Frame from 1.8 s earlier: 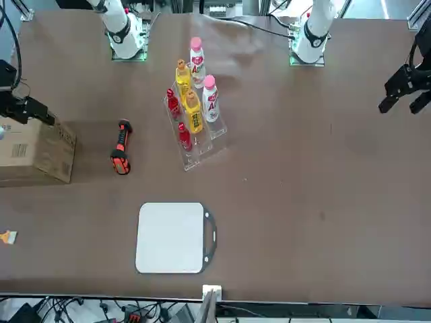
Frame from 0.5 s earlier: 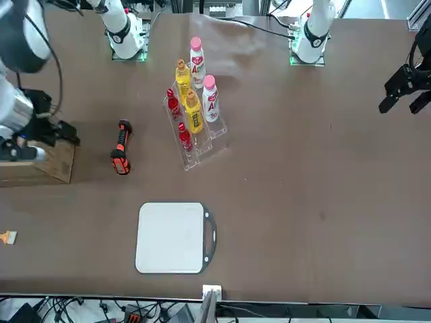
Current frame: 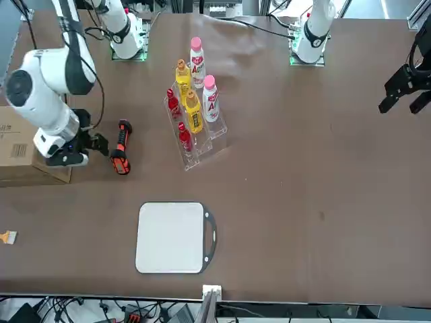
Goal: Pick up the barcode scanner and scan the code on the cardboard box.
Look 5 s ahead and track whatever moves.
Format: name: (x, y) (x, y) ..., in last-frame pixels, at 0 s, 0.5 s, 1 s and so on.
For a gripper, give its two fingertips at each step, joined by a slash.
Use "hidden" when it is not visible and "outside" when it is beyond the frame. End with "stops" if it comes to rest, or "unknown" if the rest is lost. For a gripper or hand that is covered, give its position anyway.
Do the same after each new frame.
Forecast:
left gripper: (107, 154)/(87, 154) (125, 152)/(108, 152) (129, 153)/(113, 153) (130, 153)/(114, 152) (129, 150)/(112, 150) (129, 147)/(113, 147) (130, 146)/(114, 146) (131, 147)/(114, 146) stops

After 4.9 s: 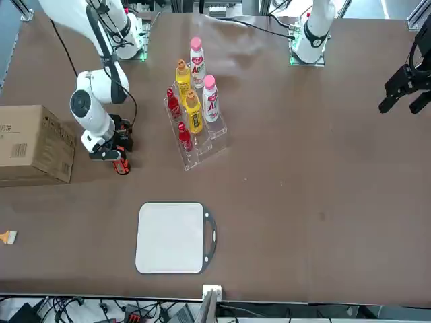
orange and black barcode scanner: (121, 148) (121, 148) (120, 149) (110, 145) (90, 137) (27, 115) (7, 114) (5, 125) (9, 128) (13, 125) (12, 124)
left gripper: (131, 149)/(116, 147) (129, 149)/(116, 148) (127, 149)/(116, 148) (117, 146)/(106, 144) (98, 139)/(85, 137) (38, 118)/(23, 116) (17, 118)/(3, 115) (15, 129)/(1, 126) (20, 132)/(3, 129) (24, 129)/(7, 126) (24, 128)/(7, 125)

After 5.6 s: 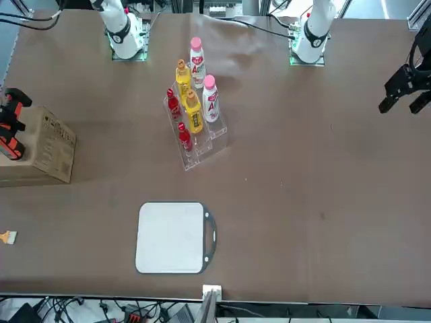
orange and black barcode scanner: (11, 124) (11, 124) (16, 124) (42, 131) (87, 145) (106, 147) (115, 150) (119, 154) stops
left gripper: (24, 128)/(7, 125) (23, 127)/(6, 125) (27, 128)/(11, 125) (53, 135)/(37, 132) (96, 147)/(83, 145) (114, 148)/(102, 147) (122, 151)/(111, 150) (127, 155)/(115, 153) (128, 156)/(111, 154) (117, 150)/(98, 149) (90, 128)/(68, 128)

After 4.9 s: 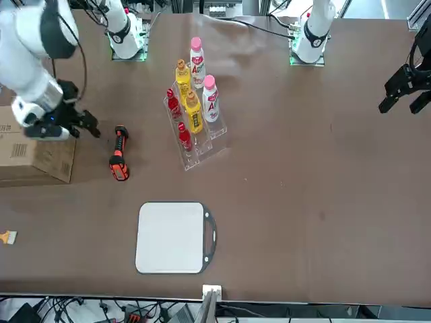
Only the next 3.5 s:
left gripper: (98, 136)/(77, 136) (75, 114)/(50, 113) (68, 114)/(42, 111) (66, 125)/(39, 121) (63, 132)/(35, 128) (61, 134)/(33, 130) (57, 135)/(30, 131) (55, 136)/(28, 131)

